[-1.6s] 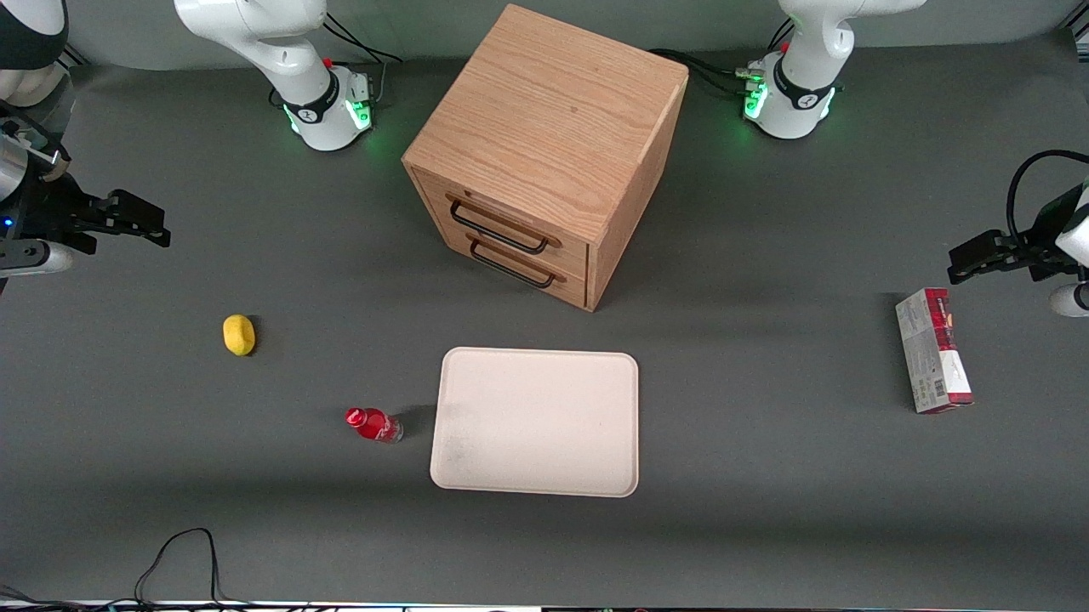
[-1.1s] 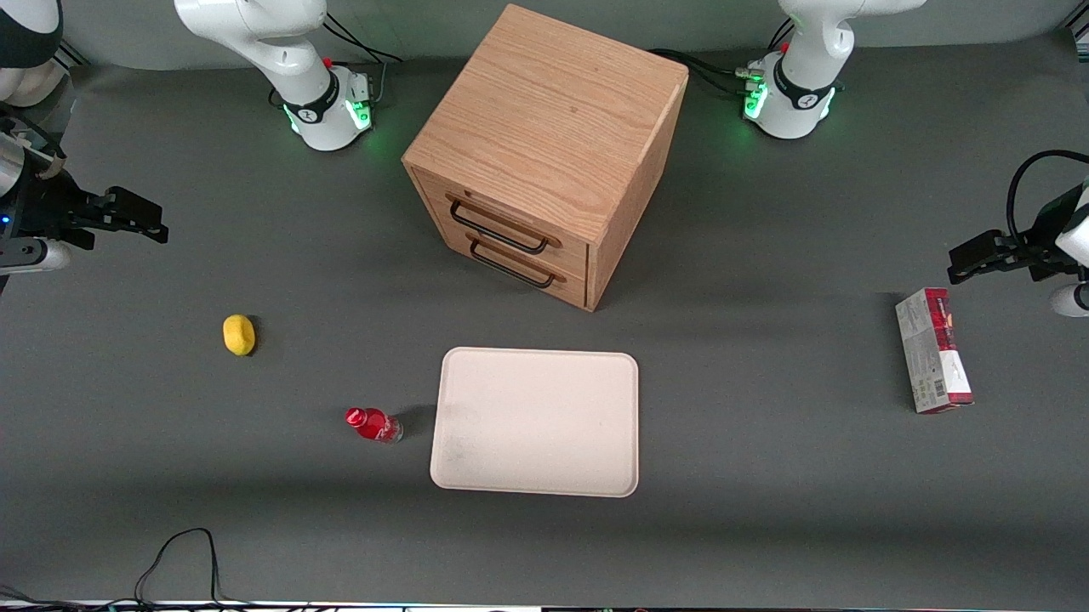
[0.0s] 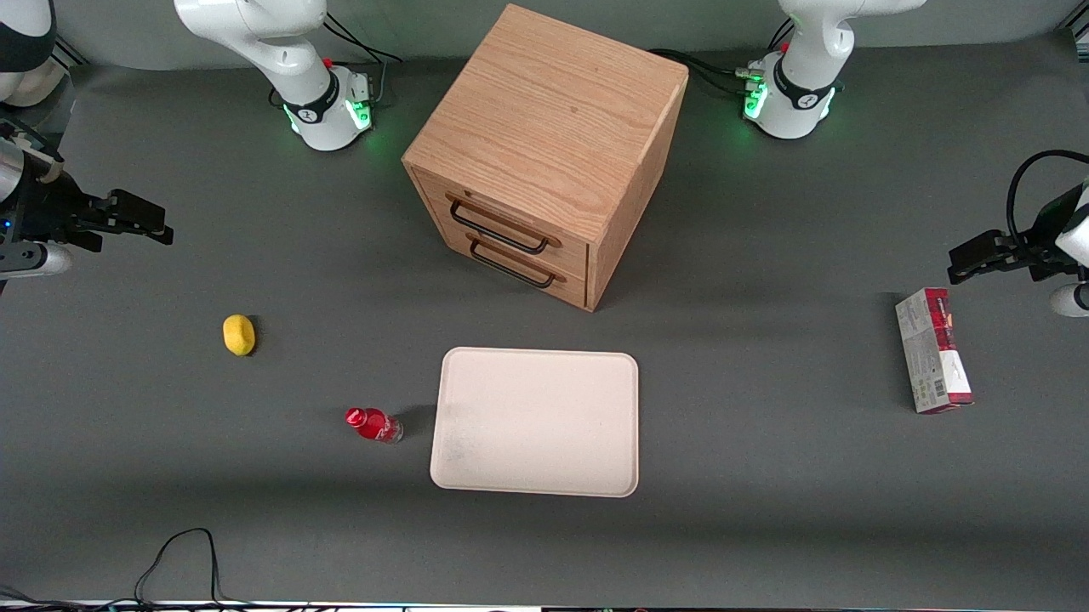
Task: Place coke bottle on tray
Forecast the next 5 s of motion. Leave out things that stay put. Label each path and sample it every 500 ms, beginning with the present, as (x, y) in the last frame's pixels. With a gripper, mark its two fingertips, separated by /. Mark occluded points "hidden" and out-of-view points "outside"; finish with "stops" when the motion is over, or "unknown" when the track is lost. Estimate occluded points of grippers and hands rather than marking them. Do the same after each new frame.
red coke bottle: (376, 425) (376, 425) (376, 425) (376, 425) (376, 425) (376, 425) (376, 425) (376, 425) (376, 425) (375, 422) (360, 397)
gripper: (105, 246)/(170, 239) (122, 247)/(186, 240) (251, 288)/(316, 286) (258, 325)/(321, 326) (312, 408)/(368, 409) (336, 423)/(389, 423) (334, 424)/(386, 422) (340, 422)/(373, 421) (350, 421)/(368, 420) (350, 419)/(368, 419) (340, 397)/(358, 397)

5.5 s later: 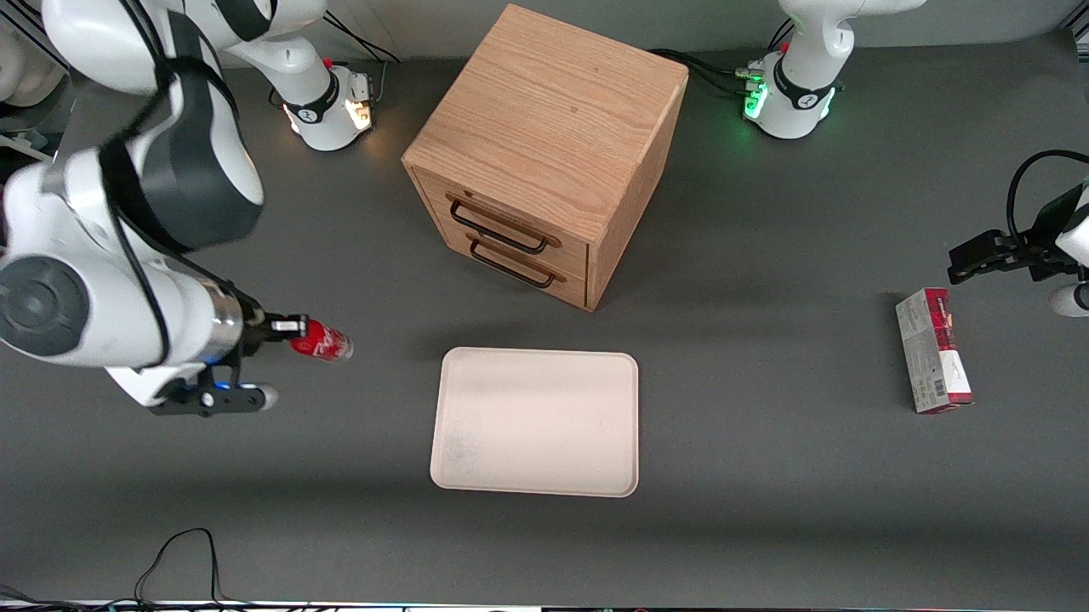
red coke bottle: (318, 340) (328, 351) (394, 407) (417, 419) (433, 417) (440, 420) (445, 426) stops
gripper: (281, 333)/(302, 333) (270, 327)/(291, 326) (365, 396)/(383, 400) (388, 407)/(405, 411) (408, 403)/(425, 408) (414, 407)/(431, 412) (421, 414)/(438, 420) (422, 415)/(438, 421) (414, 410)/(458, 426) (411, 411)/(459, 428) (401, 404)/(450, 420)

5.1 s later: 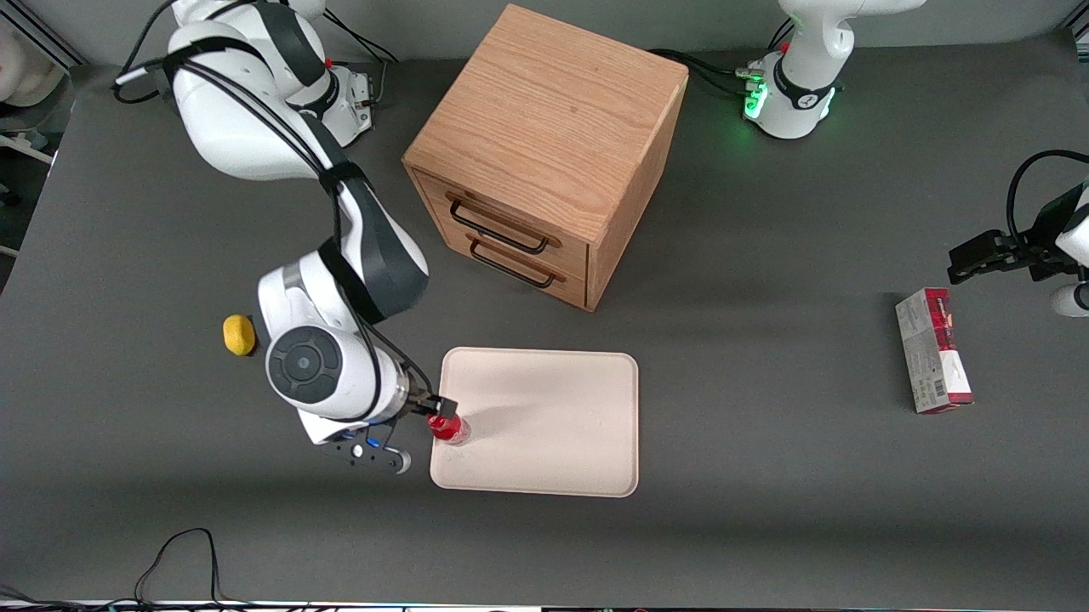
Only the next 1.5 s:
gripper: (391, 394)/(443, 409) (296, 349)/(355, 351) (193, 275)/(255, 267) (167, 253)/(231, 241)

